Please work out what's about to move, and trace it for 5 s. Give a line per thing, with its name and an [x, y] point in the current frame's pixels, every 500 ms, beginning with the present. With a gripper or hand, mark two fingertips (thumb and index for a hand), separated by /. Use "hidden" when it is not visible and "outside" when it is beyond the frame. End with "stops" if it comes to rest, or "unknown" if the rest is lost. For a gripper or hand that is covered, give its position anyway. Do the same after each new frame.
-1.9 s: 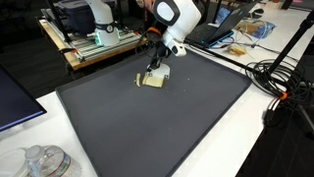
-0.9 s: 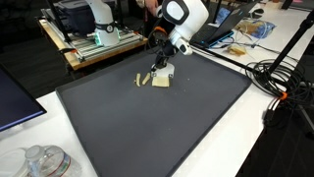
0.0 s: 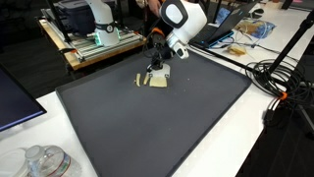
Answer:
white scraper with markers: [159, 70] [161, 68] [164, 66] [166, 62] [174, 49] [184, 42] [187, 43] [187, 44] [186, 45] [187, 47] [190, 48]
gripper: [148, 72]/[148, 71] [152, 71]/[151, 71] [155, 71]/[155, 70] [154, 64]/[154, 63] [163, 51]/[163, 50] [174, 46]/[174, 46] [177, 46]/[177, 46] [177, 47]/[177, 47] [177, 47]/[177, 47] [175, 47]/[175, 47] [174, 46]/[174, 45]

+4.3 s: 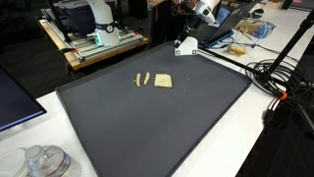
white scraper with markers: [186, 46] [189, 47] [192, 49] [194, 53] [191, 61] [183, 70] [174, 77] [165, 75] [155, 67] [145, 58] [137, 45]
VR controller with white ring: hidden hidden hidden [172, 14] [158, 10] [146, 4] [136, 0] hidden hidden hidden hidden
hand on the left: outside outside outside [171, 9]/[166, 20] [157, 6]/[153, 17] [149, 3]/[146, 13] outside outside outside outside outside
hand on the right: outside outside outside outside outside [184, 7]/[186, 11] outside [182, 7]/[182, 12] [180, 8]/[180, 13] stops
gripper: [176, 47]/[176, 47] [173, 46]/[173, 46] [179, 46]/[179, 46] [182, 50]/[183, 50] [177, 60]/[177, 59] [169, 72]/[169, 71] [158, 78]/[158, 77] [151, 76]/[152, 75] [146, 69]/[146, 68] [137, 63]/[137, 62] [130, 52]/[131, 52]

